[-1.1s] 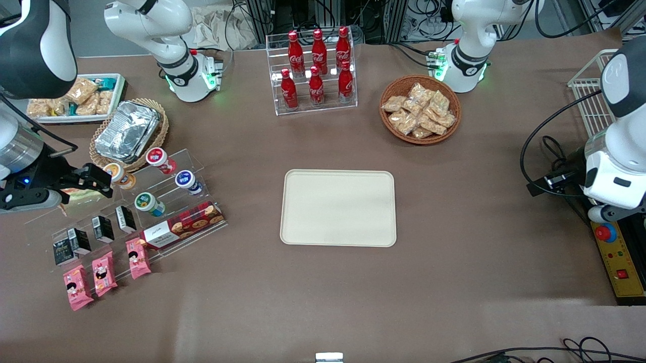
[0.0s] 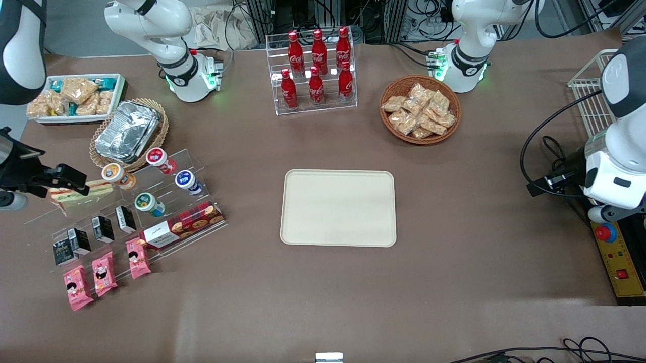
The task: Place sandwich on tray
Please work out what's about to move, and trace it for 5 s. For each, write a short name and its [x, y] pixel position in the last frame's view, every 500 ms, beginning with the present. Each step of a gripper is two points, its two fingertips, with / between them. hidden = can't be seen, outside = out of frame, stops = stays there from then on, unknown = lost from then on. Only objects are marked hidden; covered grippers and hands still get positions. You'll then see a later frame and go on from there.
wrapped triangular sandwich: [80, 195] [80, 195] [80, 195] [80, 195] [80, 195] [80, 195] [80, 195] [80, 195] [80, 195] [75, 197] [53, 203]
gripper: [49, 194]/[88, 192] [35, 190]/[71, 194] [44, 177]/[71, 194] [25, 175]/[50, 197] [22, 177]/[40, 201] [50, 180]/[66, 203] [56, 180]/[71, 203] [61, 185]/[74, 208] [66, 192]/[77, 210] [65, 198]/[69, 207] [40, 205]/[44, 209]

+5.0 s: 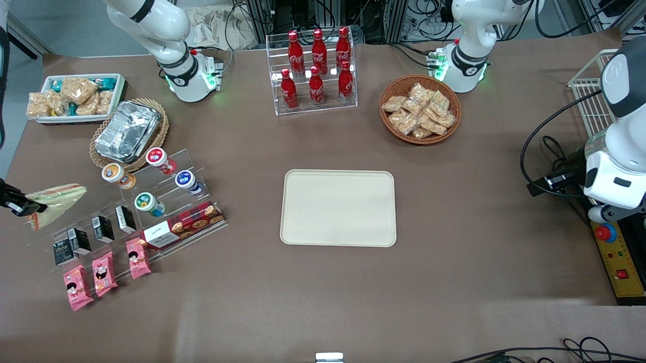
wrapped triangular sandwich: [53, 203] [39, 206] [94, 207] [197, 207] [260, 211] [294, 210] [311, 216] [313, 221] stops
gripper: [40, 205]/[44, 209] [26, 207]/[33, 210] [84, 210]/[92, 208] [191, 198]/[197, 194] [253, 207]/[257, 201] [301, 206]/[302, 200] [317, 213]/[317, 208] [316, 217]/[316, 212] [318, 222]/[319, 215] [315, 233]/[319, 213] [259, 239]/[278, 210]

